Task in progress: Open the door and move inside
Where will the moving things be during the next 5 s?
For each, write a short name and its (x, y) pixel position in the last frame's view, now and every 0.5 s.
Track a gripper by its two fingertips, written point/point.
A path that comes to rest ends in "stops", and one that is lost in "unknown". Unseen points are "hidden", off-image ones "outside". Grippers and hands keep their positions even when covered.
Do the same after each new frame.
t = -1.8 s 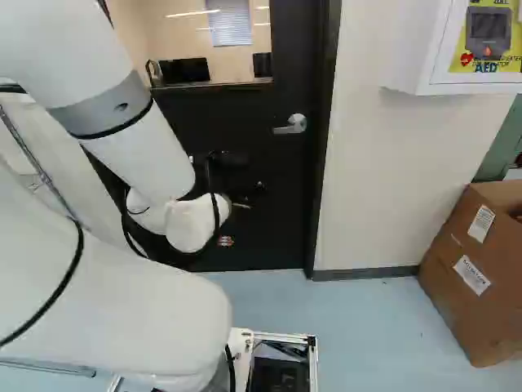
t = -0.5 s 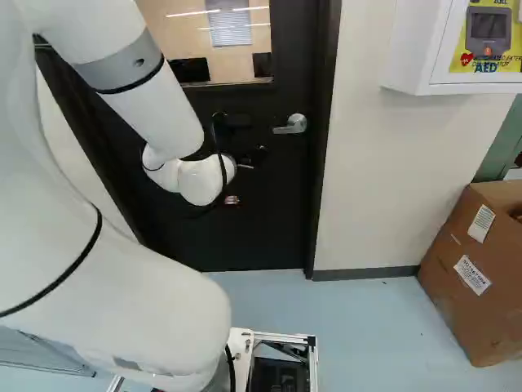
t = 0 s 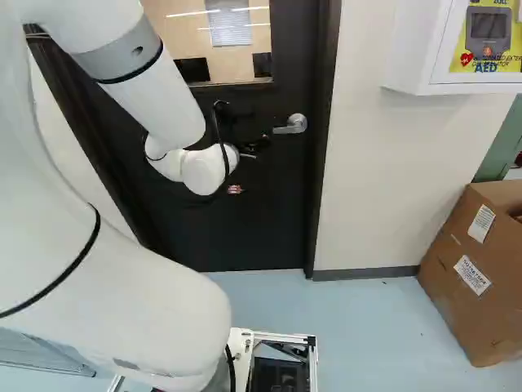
black robot gripper: (266, 140)/(271, 141) (271, 130)/(276, 131) (277, 123)/(281, 125) (279, 122)/(283, 124) (280, 125)/(285, 127) (281, 134)/(286, 135) (282, 143)/(287, 145) (282, 150)/(287, 152) (284, 153)/(289, 155) (287, 152)/(292, 154) (288, 145)/(293, 147)

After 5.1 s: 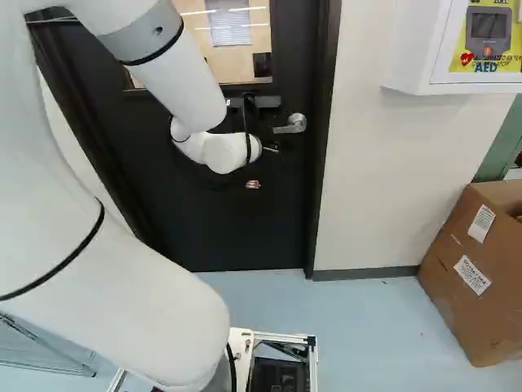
black robot gripper: (288, 144)/(293, 145) (290, 132)/(294, 134) (290, 121)/(295, 122) (291, 114)/(296, 116) (290, 115)/(295, 117) (291, 123)/(296, 125) (290, 133)/(295, 135) (290, 142)/(294, 144) (290, 148)/(294, 149) (288, 154)/(292, 156) (284, 158)/(287, 161)

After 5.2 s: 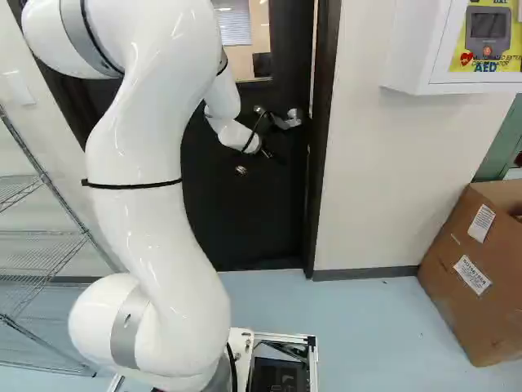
dark door with window and silver handle: (207, 117) (206, 116) (204, 115) (202, 114) (199, 113) (195, 112) (190, 111) (187, 110) stops
black robot gripper: (281, 160)/(285, 163) (276, 157)/(279, 160) (270, 153)/(274, 157) (261, 148)/(265, 151) (251, 143)/(255, 145) (242, 137)/(246, 138) (234, 134)/(238, 136) (233, 134)/(237, 136) (238, 135)/(242, 137) (243, 136)/(247, 138) (247, 137)/(251, 139)

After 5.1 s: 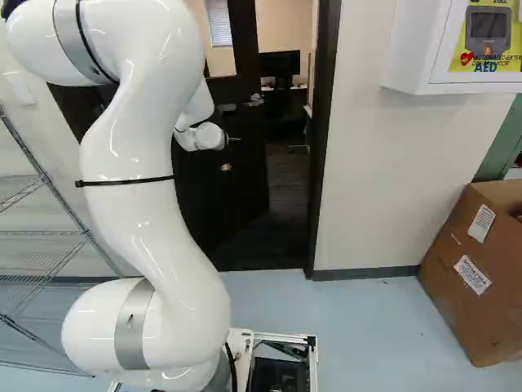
black robot gripper: (248, 137)/(252, 139) (252, 138)/(256, 140) (255, 140)/(260, 141) (259, 143)/(264, 145) (263, 148)/(268, 150) (266, 154)/(271, 155) stops

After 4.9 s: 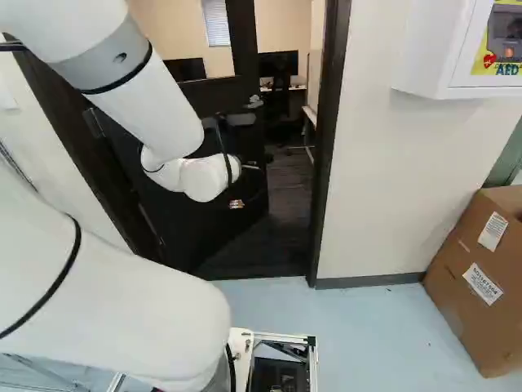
dark door with window and silver handle: (181, 113) (182, 115) (184, 117) (186, 120) (188, 122) (197, 126) (201, 128) (201, 130) (199, 129) (195, 128) (190, 126)
black robot gripper: (268, 157)/(273, 158) (268, 157)/(273, 158) (268, 157)/(273, 158) (268, 157)/(273, 158) (268, 157)/(273, 158) (268, 157)/(273, 158) (268, 157)/(273, 158) (269, 156)/(274, 157) (269, 152)/(274, 154) (267, 147)/(272, 149) (264, 142)/(269, 144)

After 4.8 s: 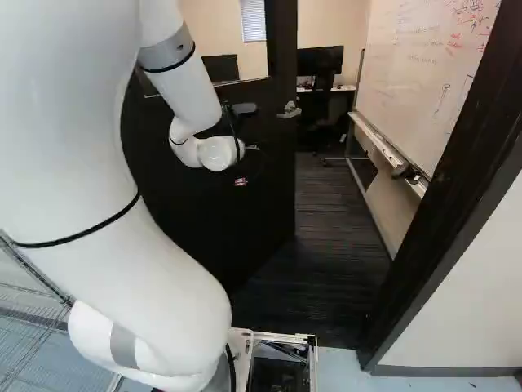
dark door with window and silver handle: (193, 127) (186, 125) (179, 123) (173, 122) (167, 122) (159, 121) (151, 120) (145, 120) (140, 120) (135, 119) (133, 119)
black robot gripper: (267, 144)/(272, 145) (261, 140)/(266, 141) (256, 137)/(261, 139) (250, 135)/(255, 137) (244, 133)/(248, 135) (235, 133)/(239, 135) (227, 134)/(231, 135) stops

